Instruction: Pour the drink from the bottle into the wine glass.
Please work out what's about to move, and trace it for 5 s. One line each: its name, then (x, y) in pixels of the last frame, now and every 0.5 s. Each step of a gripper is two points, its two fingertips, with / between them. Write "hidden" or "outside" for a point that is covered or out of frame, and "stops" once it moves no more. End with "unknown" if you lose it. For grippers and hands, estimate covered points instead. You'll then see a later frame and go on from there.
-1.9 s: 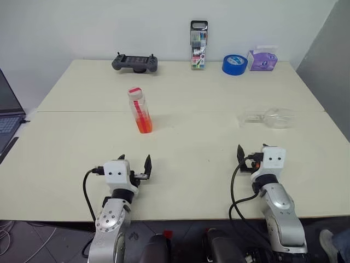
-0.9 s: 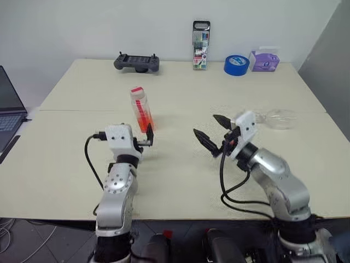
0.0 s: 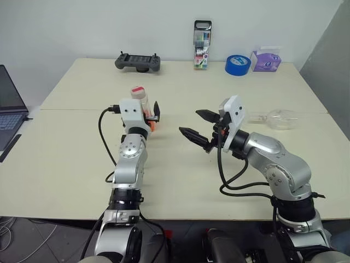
clear bottle with orange drink: (142, 111) (142, 111) (142, 111) (142, 110) (168, 124) (183, 132) (185, 133) (185, 131) (199, 149) (191, 133) (193, 130)
bottle cap with red stripe: (136, 93) (136, 93) (136, 93) (137, 91) (166, 105) (183, 112) (185, 114) (185, 112) (201, 131) (191, 114) (194, 111)
left gripper: (131, 102)/(156, 101) (131, 100)/(156, 98) (130, 97)/(155, 95) (132, 97)/(148, 96) (160, 110)/(177, 117) (176, 116)/(191, 130) (178, 118)/(194, 131) (178, 116)/(195, 128) (192, 132)/(212, 146) (183, 118)/(199, 134) (185, 116)/(201, 129)
right gripper: (179, 128)/(195, 111) (179, 130)/(196, 114) (177, 132)/(194, 116) (177, 131)/(194, 116) (176, 116)/(195, 97) (176, 122)/(196, 107) (177, 117)/(196, 106) (176, 116)/(189, 106) (196, 139)/(200, 122) (178, 128)/(192, 106) (185, 115)/(207, 103)

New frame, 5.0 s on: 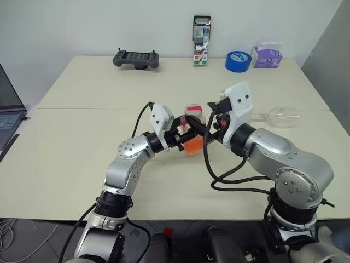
clear bottle with orange drink: (193, 130) (193, 131) (194, 130) (196, 127) (197, 125) (197, 127) (196, 127) (196, 128) (197, 127) (203, 127) (197, 124)
bottle cap with red stripe: (194, 111) (194, 111) (195, 110) (198, 108) (200, 106) (200, 108) (199, 109) (199, 110) (201, 109) (207, 109) (200, 105)
left gripper: (185, 116)/(201, 129) (186, 116)/(202, 129) (187, 115)/(203, 128) (189, 113)/(207, 124) (191, 111)/(211, 121) (190, 112)/(210, 123) (189, 114)/(208, 125) (189, 114)/(207, 126) (190, 112)/(207, 124) (197, 112)/(215, 126) (191, 109)/(210, 120)
right gripper: (185, 115)/(207, 103) (184, 113)/(204, 105) (187, 112)/(203, 102) (194, 112)/(205, 94) (199, 107)/(210, 83) (190, 101)/(214, 85) (190, 105)/(213, 96) (187, 109)/(207, 102) (190, 109)/(207, 103) (198, 115)/(208, 101) (202, 118)/(210, 97)

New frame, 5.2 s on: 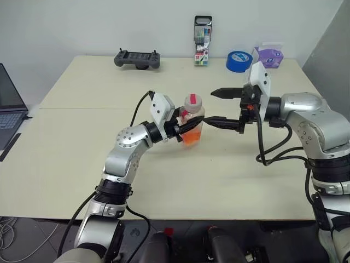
clear bottle with orange drink: (192, 121) (194, 122) (196, 124) (199, 126) (201, 127) (197, 128) stops
bottle cap with red stripe: (193, 102) (195, 103) (198, 105) (201, 107) (202, 108) (199, 110) (199, 110) (199, 110) (201, 110) (201, 109) (216, 108)
left gripper: (185, 107)/(205, 117) (187, 108)/(206, 118) (189, 110)/(207, 121) (192, 113)/(210, 123) (194, 114)/(212, 124) (190, 115)/(208, 127) stops
right gripper: (202, 119)/(210, 94) (188, 121)/(205, 98) (183, 109)/(207, 96) (182, 100)/(206, 93) (185, 104)/(208, 98) (184, 110)/(207, 101) (182, 107)/(207, 97) (182, 102)/(206, 96) (185, 104)/(208, 100) (189, 107)/(209, 101) (204, 107)/(221, 99)

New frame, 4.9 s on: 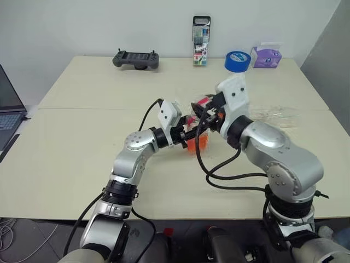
clear bottle with orange drink: (198, 129) (195, 128) (195, 127) (191, 122) (171, 113) (139, 105) (124, 108) (110, 112) (103, 114) (102, 115) (100, 116)
bottle cap with red stripe: (203, 103) (265, 127) (275, 153) (271, 157) (269, 158) hidden hidden hidden hidden hidden (265, 156)
left gripper: (191, 115)/(209, 126) (188, 113)/(207, 123) (188, 112)/(207, 121) (183, 107)/(203, 116) (162, 100)/(181, 106) (128, 96)/(148, 97) (112, 107)/(134, 108) (96, 117)/(119, 119) (108, 141)/(132, 145) (146, 140)/(166, 151) (183, 140)/(200, 157)
right gripper: (191, 103)/(208, 95) (256, 125)/(271, 118) (265, 147)/(281, 145) (262, 153)/(281, 151) (240, 138)/(263, 133) (183, 138)/(202, 123) (178, 136)/(196, 121) (172, 134)/(190, 118) (199, 121)/(216, 113) (225, 113)/(238, 110) (252, 105)/(261, 108)

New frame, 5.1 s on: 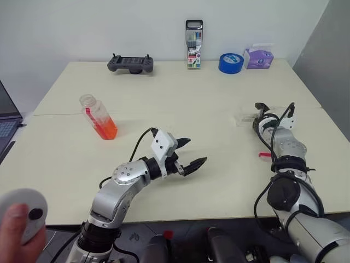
clear bottle with orange drink: (100, 117) (99, 116) (102, 114) (105, 113) (105, 113) (105, 113) (105, 113) (105, 113) (105, 113) (115, 104) (132, 88)
bottle cap with red stripe: (265, 156) (265, 156) (268, 157) (269, 158) (269, 158) (269, 158) (269, 158) (270, 159) (271, 159) (272, 159) (274, 159)
clear wine glass: (265, 117) (244, 111) (167, 94) (190, 111) (194, 112) (203, 112) (201, 115) (198, 112) (198, 112) (199, 112) (201, 112)
left gripper: (191, 140)/(207, 158) (176, 137)/(194, 153) (135, 139)/(156, 149) (127, 144)/(148, 156) (128, 141)/(149, 153) (122, 143)/(142, 152) (102, 145)/(126, 149) (80, 128)/(107, 129) (78, 111)/(106, 112) (95, 96)/(121, 98) (121, 78)/(144, 83)
right gripper: (257, 104)/(265, 107) (232, 108)/(244, 106) (163, 107)/(171, 105) (185, 122)/(194, 120) (186, 124)/(199, 120) (183, 133)/(202, 124) (188, 138)/(206, 126) (207, 121)/(220, 100) (204, 106)/(213, 81) (204, 114)/(215, 90) (210, 119)/(226, 99)

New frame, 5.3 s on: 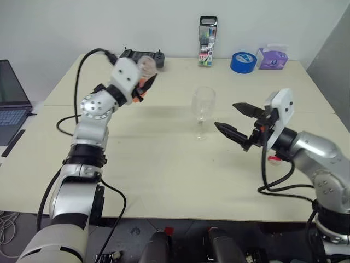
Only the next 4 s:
clear bottle with orange drink: (142, 78) (161, 73) (175, 70) (177, 67) (175, 67) (175, 67) (175, 67) (175, 62) (130, 75)
clear wine glass: (202, 112) (198, 112) (198, 112) (198, 112) (198, 112) (198, 112) (198, 112) (198, 112) (192, 112)
left gripper: (137, 68)/(157, 73) (169, 60)/(180, 71) (181, 75)/(193, 62) (184, 73)/(197, 60) (183, 74)/(195, 62) (183, 75)/(195, 62) (182, 75)/(194, 62) (182, 63)/(192, 47) (123, 64)/(141, 62)
right gripper: (214, 123)/(232, 105) (211, 119)/(233, 105) (208, 118)/(231, 104) (207, 119)/(230, 104) (207, 117)/(229, 103) (207, 118)/(229, 104) (208, 119)/(230, 104) (206, 116)/(228, 101) (172, 117)/(191, 94)

